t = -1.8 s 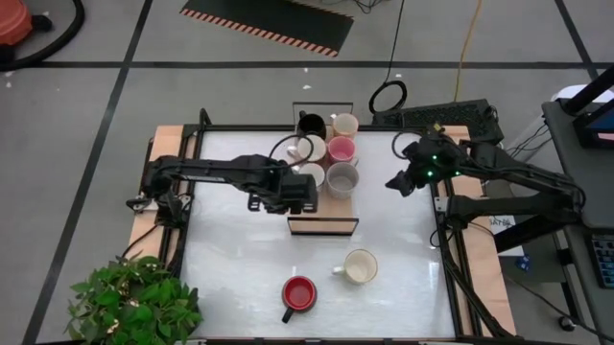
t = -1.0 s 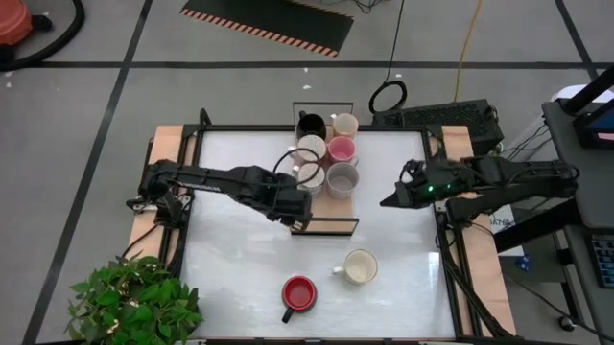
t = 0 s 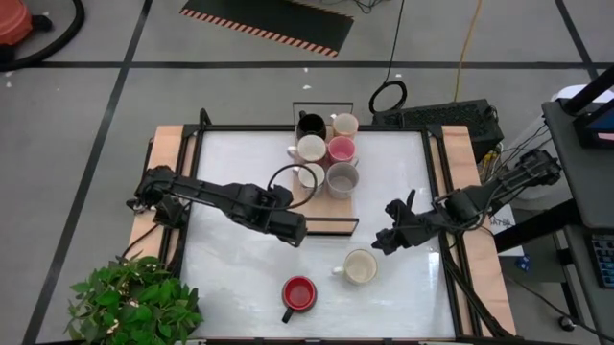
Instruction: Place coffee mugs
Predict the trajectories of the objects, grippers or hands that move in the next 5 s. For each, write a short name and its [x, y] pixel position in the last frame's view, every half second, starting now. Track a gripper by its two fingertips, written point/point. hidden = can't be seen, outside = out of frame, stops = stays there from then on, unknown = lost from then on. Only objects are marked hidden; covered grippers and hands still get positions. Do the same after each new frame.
cream mug: [359, 266] [359, 266] [359, 266] [359, 266] [359, 266] [367, 267] [369, 254] [365, 233] [356, 211] [350, 200] [345, 199]
robot's right gripper: [372, 245]/[378, 242] [377, 245]/[384, 241] [379, 255]/[393, 249] [371, 269]/[386, 264] [369, 267]/[384, 261] [374, 265]/[381, 261] [380, 253]/[381, 253] [377, 230]/[378, 230] [367, 207]/[367, 207] [363, 190]/[364, 190] [356, 194]/[357, 194]

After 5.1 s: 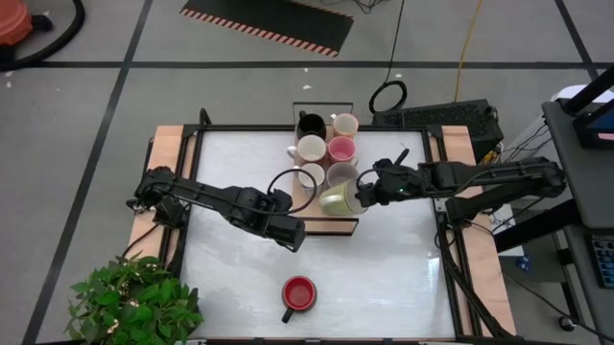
robot's left gripper: [278, 224]/[285, 229] [278, 224]/[285, 229] [278, 226]/[285, 230] [278, 226]/[285, 231] [278, 226]/[284, 231] [278, 224]/[285, 228] [272, 231]/[279, 235] [262, 254]/[272, 259] [249, 266]/[272, 273] [255, 280]/[278, 287] [263, 293]/[286, 298]
robot's right gripper: [355, 195]/[356, 195] [348, 202]/[349, 202] [353, 204]/[354, 203] [355, 206]/[356, 206] [352, 207]/[356, 207] [349, 205]/[359, 204] [353, 198]/[363, 196] [357, 194]/[367, 191] [357, 195]/[367, 192] [366, 195]/[376, 191] [388, 184]/[398, 178]

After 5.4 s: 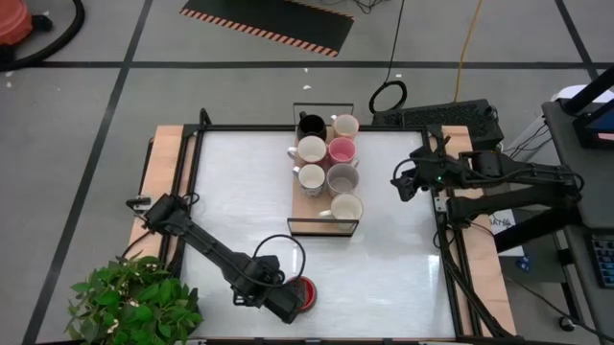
black mug with red interior: [298, 295] [298, 295] [302, 290] [300, 255] [292, 201] [289, 186] [287, 181] [297, 195] [302, 199] [303, 199] [305, 202]
robot's left gripper: [267, 299]/[290, 298] [272, 300]/[295, 298] [288, 297]/[296, 296] [277, 264]/[279, 264] [277, 202]/[278, 202] [270, 168]/[271, 168] [276, 173]/[277, 174] [287, 190]/[288, 191] [290, 191]/[291, 192] [290, 189]/[293, 191] [293, 193]/[297, 195]

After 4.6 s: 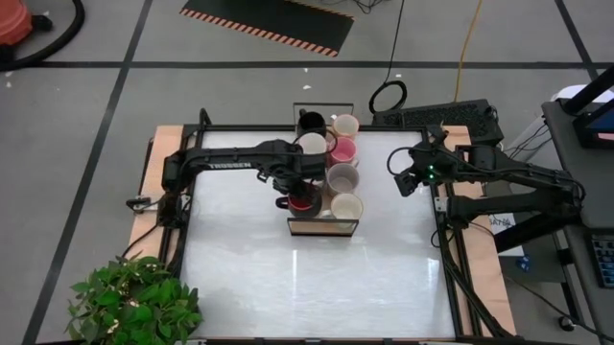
robot's left gripper: [291, 190]/[294, 191] [295, 195]/[298, 197] [296, 199]/[303, 203] [290, 209]/[307, 216] [289, 192]/[304, 198] [294, 196]/[294, 196] [296, 195]/[296, 195] [296, 202]/[296, 202] [281, 195]/[281, 196] [295, 204]/[295, 204] [290, 211]/[290, 211]
robot's right gripper: [394, 177]/[405, 170] [398, 178]/[409, 170] [399, 179]/[409, 170] [387, 176]/[394, 164] [381, 180]/[382, 172] [377, 164]/[377, 163] [377, 164]/[377, 164] [380, 168]/[380, 168] [369, 180]/[369, 180] [366, 194]/[366, 194] [372, 203]/[372, 203]

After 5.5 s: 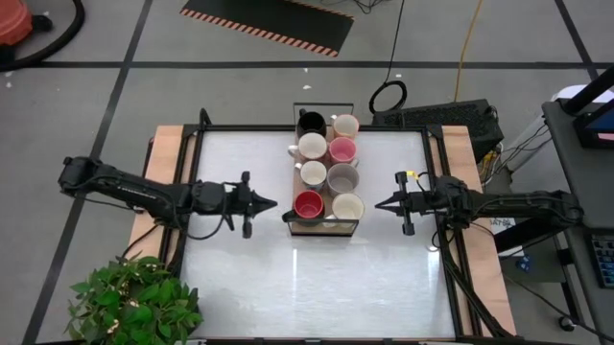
robot's left gripper: [278, 205]/[278, 205] [264, 199]/[264, 199] [255, 198]/[255, 198] [248, 196]/[248, 196] [243, 195]/[243, 195] [242, 190]/[242, 190] [239, 185]/[239, 185] [241, 187]/[241, 187] [241, 195]/[241, 195] [241, 202]/[241, 202] [240, 210]/[240, 210]

